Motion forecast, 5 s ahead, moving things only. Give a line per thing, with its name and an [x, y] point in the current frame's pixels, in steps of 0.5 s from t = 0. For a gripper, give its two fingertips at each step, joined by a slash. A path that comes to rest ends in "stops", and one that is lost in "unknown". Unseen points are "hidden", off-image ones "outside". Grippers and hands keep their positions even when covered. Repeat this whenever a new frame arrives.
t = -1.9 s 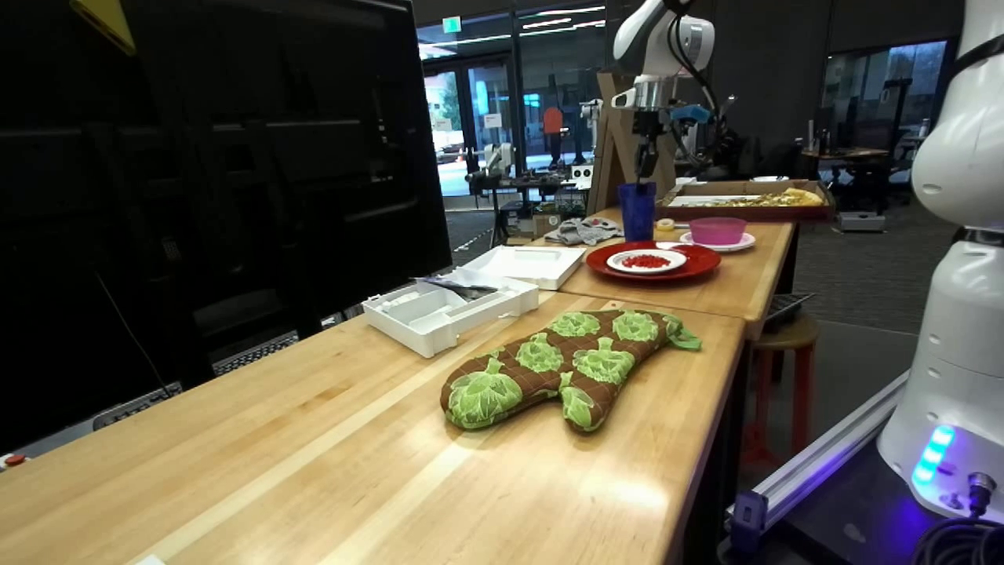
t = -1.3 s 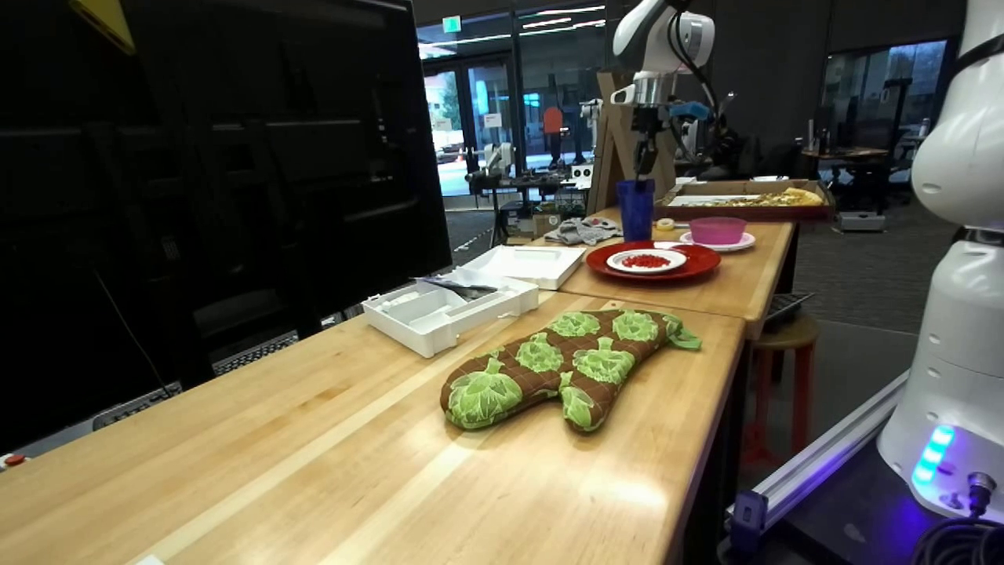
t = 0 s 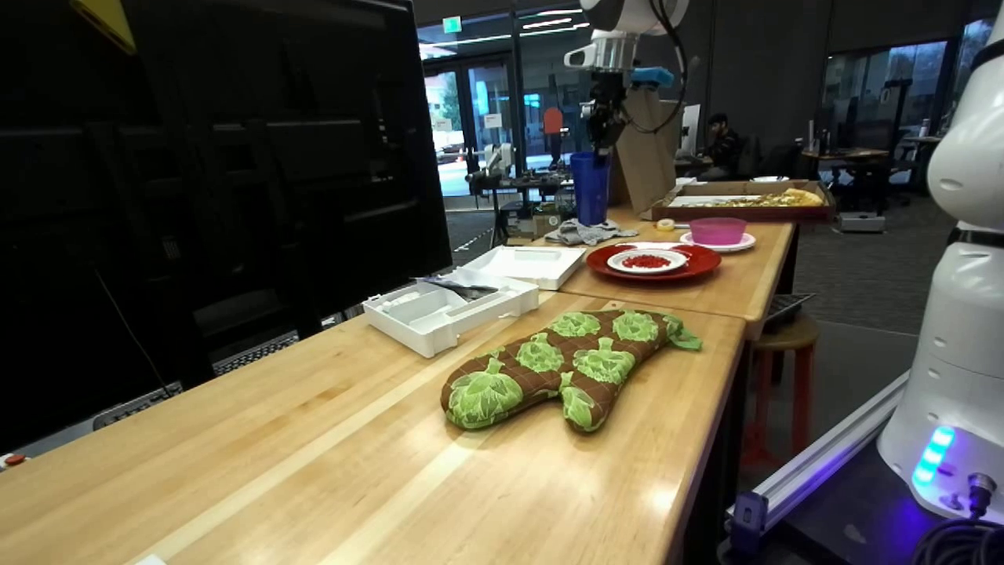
blue plastic cup: [590, 188] [573, 194] [555, 206] [546, 214] [543, 220] [542, 227] [542, 233] stops
gripper: [599, 167]/[599, 167] [583, 173]/[584, 174] [566, 185]/[567, 185] [557, 192]/[559, 192] [556, 199]/[558, 200] [556, 204]/[558, 205] [557, 211]/[558, 212] [558, 217]/[560, 217] [552, 215]/[567, 217] [544, 206]/[576, 211] [545, 182]/[578, 190]

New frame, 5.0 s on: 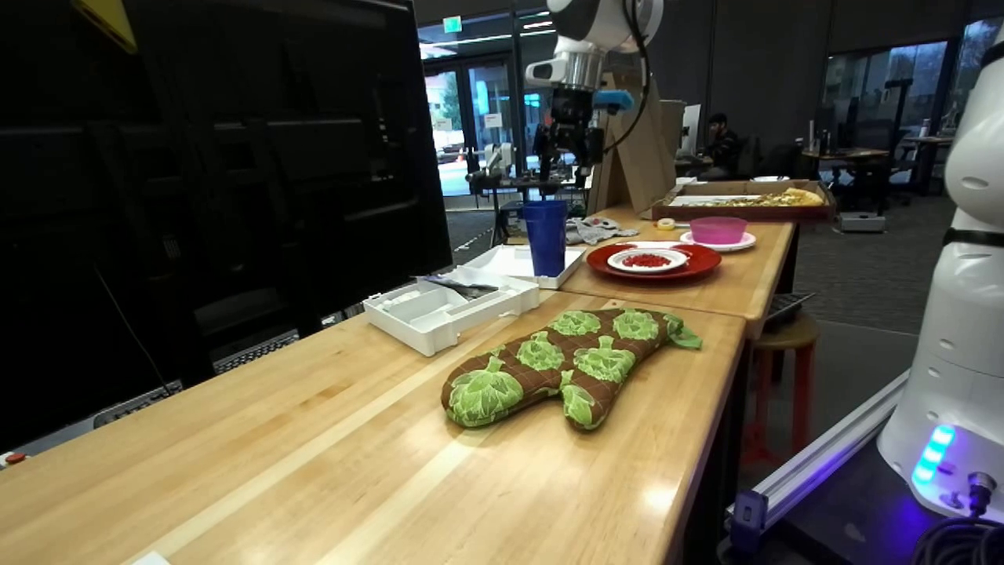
gripper: [545, 182]/[578, 190] [583, 163]/[610, 171] [628, 176]/[646, 183] [628, 197]/[637, 201] [625, 202]/[634, 207] [627, 216]/[637, 220] [649, 219]/[654, 221] [677, 213]/[678, 217] [707, 209]/[705, 212] [722, 209]/[718, 212] [729, 219]/[723, 222]

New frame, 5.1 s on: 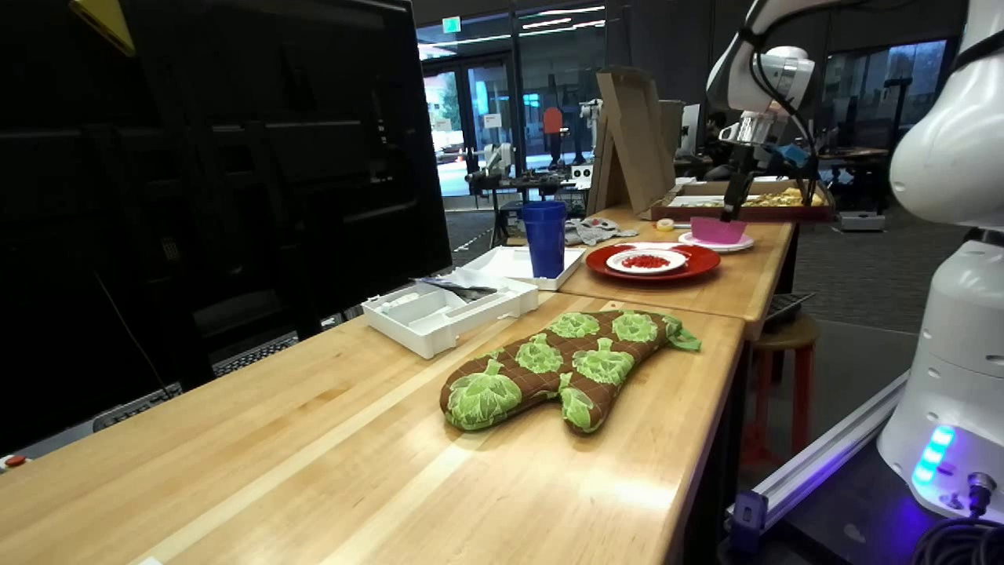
pink plastic bowl: [717, 231] [714, 231] [714, 231] [714, 231] [714, 231] [714, 231] [713, 230] [713, 230] [712, 229] [711, 222] [706, 212]
gripper: [731, 221]/[725, 224] [738, 220]/[732, 222] [734, 207]/[728, 210] [726, 210]/[721, 212] [721, 219]/[716, 220] [719, 218]/[713, 221] [715, 224]/[707, 229] [716, 231]/[711, 234] [716, 232]/[715, 233] [719, 228]/[718, 229] [711, 208]/[710, 210]

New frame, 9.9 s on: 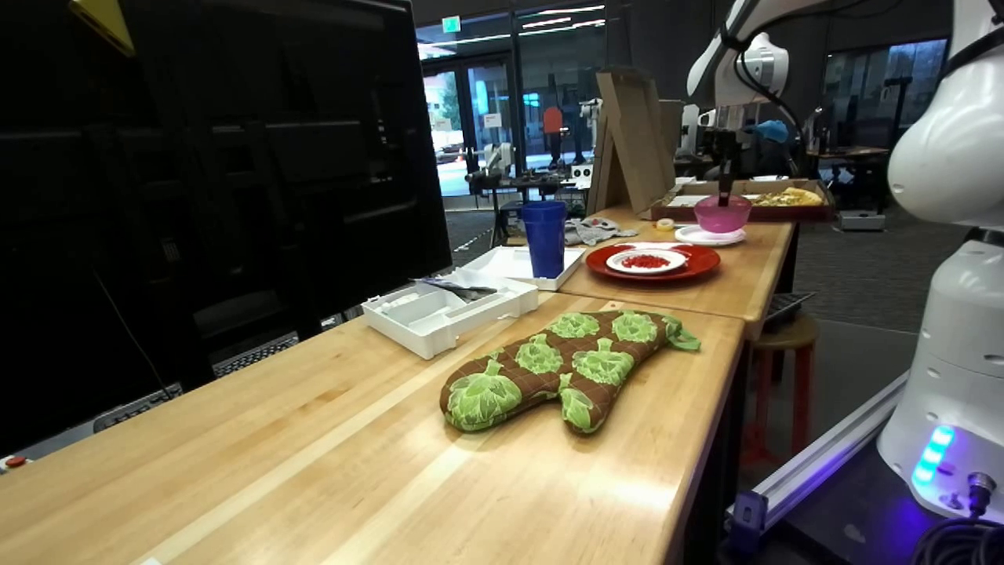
pink plastic bowl: [722, 213] [705, 202] [682, 199] [657, 196] [648, 201] [638, 208] [642, 215] [644, 221] [644, 226] stops
gripper: [724, 207]/[724, 207] [709, 195]/[709, 195] [685, 186]/[684, 186] [665, 194]/[665, 194] [657, 198]/[656, 198] [650, 207]/[649, 207] [655, 213]/[654, 213] [659, 221]/[658, 221] [657, 225]/[654, 225] [661, 222]/[648, 222] [679, 208]/[659, 210]

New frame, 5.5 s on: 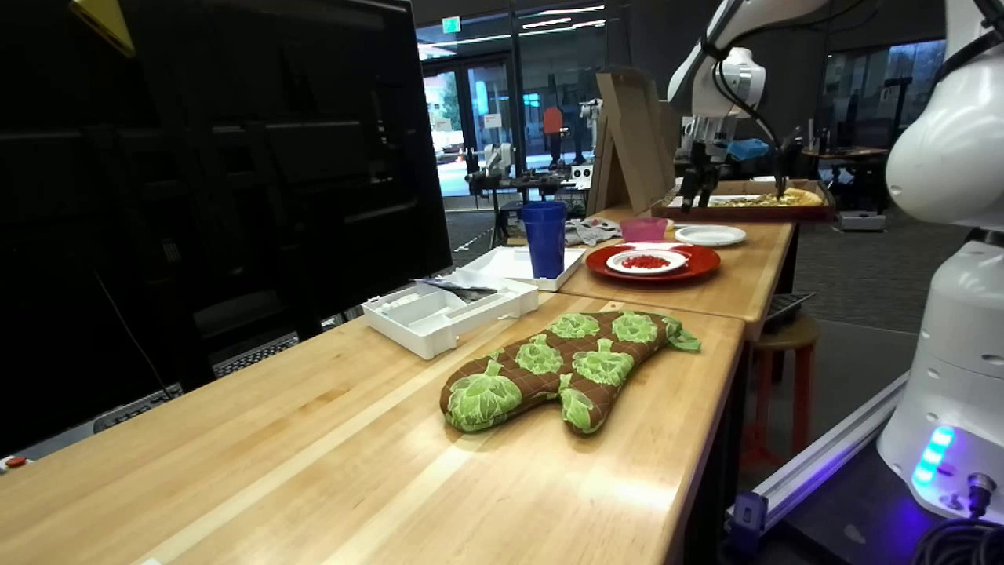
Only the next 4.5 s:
white paper plate: [709, 235] [709, 235] [709, 235] [709, 235] [709, 235] [709, 235] [711, 235] [714, 234] [722, 233] [730, 232]
gripper: [702, 209]/[687, 215] [713, 220]/[701, 230] [722, 223]/[710, 232] [715, 229]/[712, 231] [706, 231]/[706, 231] [703, 237]/[703, 237] [705, 236]/[704, 236] [708, 237]/[708, 237] [715, 236]/[715, 236] [726, 235]/[725, 235]

